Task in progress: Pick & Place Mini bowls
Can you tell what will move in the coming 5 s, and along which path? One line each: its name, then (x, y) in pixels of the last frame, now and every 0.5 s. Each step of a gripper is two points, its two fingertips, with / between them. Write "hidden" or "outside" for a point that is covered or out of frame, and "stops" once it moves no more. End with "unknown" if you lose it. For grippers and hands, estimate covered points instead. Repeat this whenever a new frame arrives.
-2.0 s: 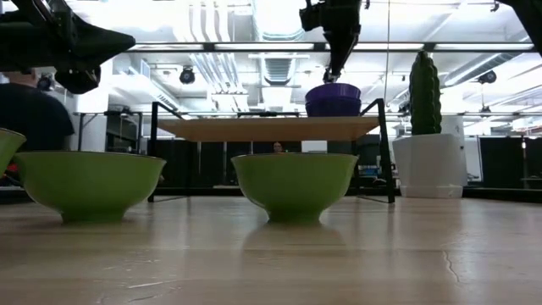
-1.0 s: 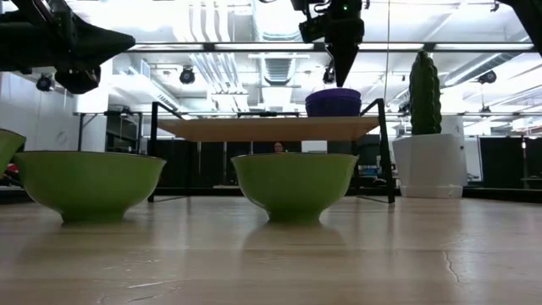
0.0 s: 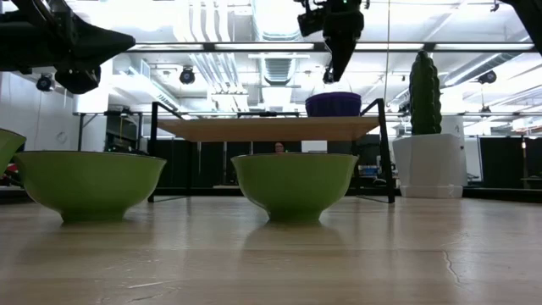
green bowl: (294, 186) (294, 186) (294, 186) (294, 186) (294, 186) (294, 186) (294, 186) (294, 186) (294, 186) (292, 186) (284, 149)
robot's right gripper: (336, 82)/(336, 82) (329, 64)/(329, 64) (315, 34)/(315, 34) (327, 22)/(315, 28) (359, 68)/(338, 71) (339, 107)/(320, 106) (346, 138)/(329, 136) (349, 146)/(334, 144) (346, 146)/(329, 143) (337, 178)/(326, 173) (328, 172)/(327, 172)

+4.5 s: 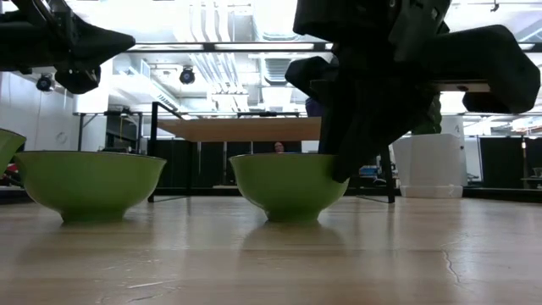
green bowl: (292, 186) (284, 149) (276, 112) (268, 75) (255, 41) (263, 61) (261, 77) (264, 91) (268, 104) stops
robot's right gripper: (337, 178)/(326, 173) (328, 172)/(327, 172) (316, 140)/(316, 139) (296, 65)/(295, 65) (265, 16)/(264, 16) (265, 50)/(264, 50) (258, 68)/(258, 68) (269, 94)/(269, 94) (270, 96)/(269, 96) stops

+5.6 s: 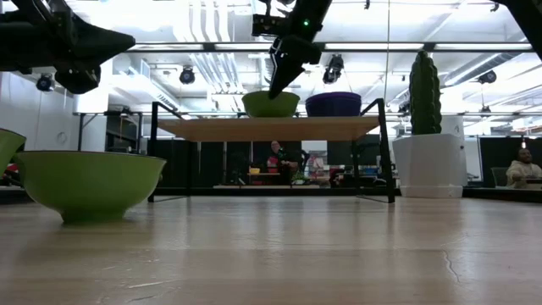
robot's right gripper: (271, 96)/(271, 95) (267, 82)/(266, 82) (286, 48)/(286, 48) outside (419, 1)/(419, 1) (448, 35)/(448, 35) (459, 41)/(459, 41) (457, 66)/(457, 66) stops

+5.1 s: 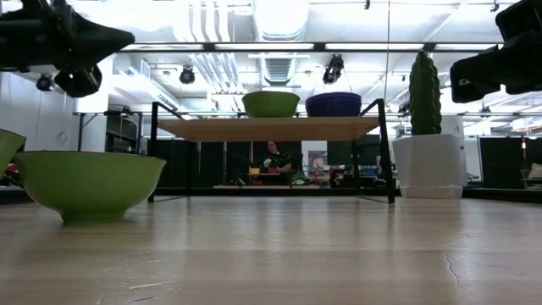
green bowl: (90, 186) (90, 186) (90, 186) (90, 186) (90, 186) (90, 186) (92, 186) (101, 184) (104, 173) (127, 148) (177, 106)
robot's left gripper: (127, 36)/(127, 36) (126, 24)/(126, 24) (157, 43)/(153, 32) (137, 31)/(122, 11) (88, 112)/(67, 107) (51, 142)/(19, 139) (62, 163)/(32, 168) (68, 164)/(52, 167) (76, 158)/(75, 158) (102, 125)/(102, 125) (171, 79)/(171, 79)

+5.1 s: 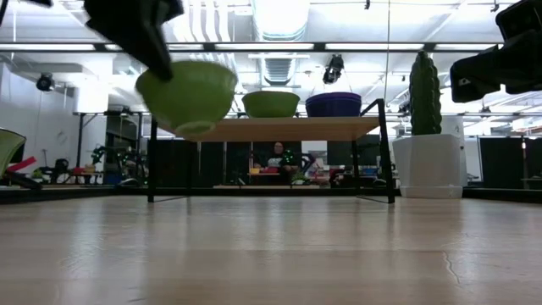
green bowl: (187, 97) (233, 49) (256, 53) (268, 76) (271, 88) (268, 93) (268, 98) stops
robot's left gripper: (184, 66)/(184, 66) (236, 22)/(236, 22) (258, 33)/(258, 33) (270, 68)/(270, 68) (271, 70)/(271, 70) (271, 76)/(271, 76) (269, 86)/(269, 86) (270, 84)/(270, 85) (270, 80)/(270, 82) (267, 78)/(267, 80) (265, 74)/(265, 77)

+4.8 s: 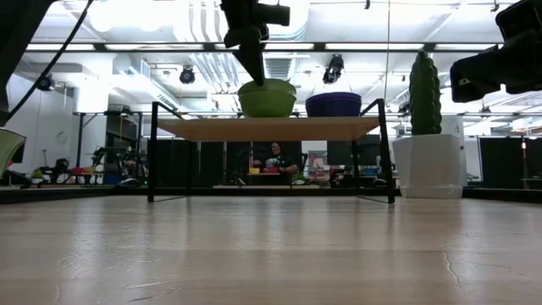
robot's left gripper: (265, 77)/(265, 79) (266, 70)/(266, 73) (269, 61)/(270, 63) (270, 74)/(271, 76) (268, 65)/(268, 68) (252, 52)/(251, 51) outside outside outside outside outside

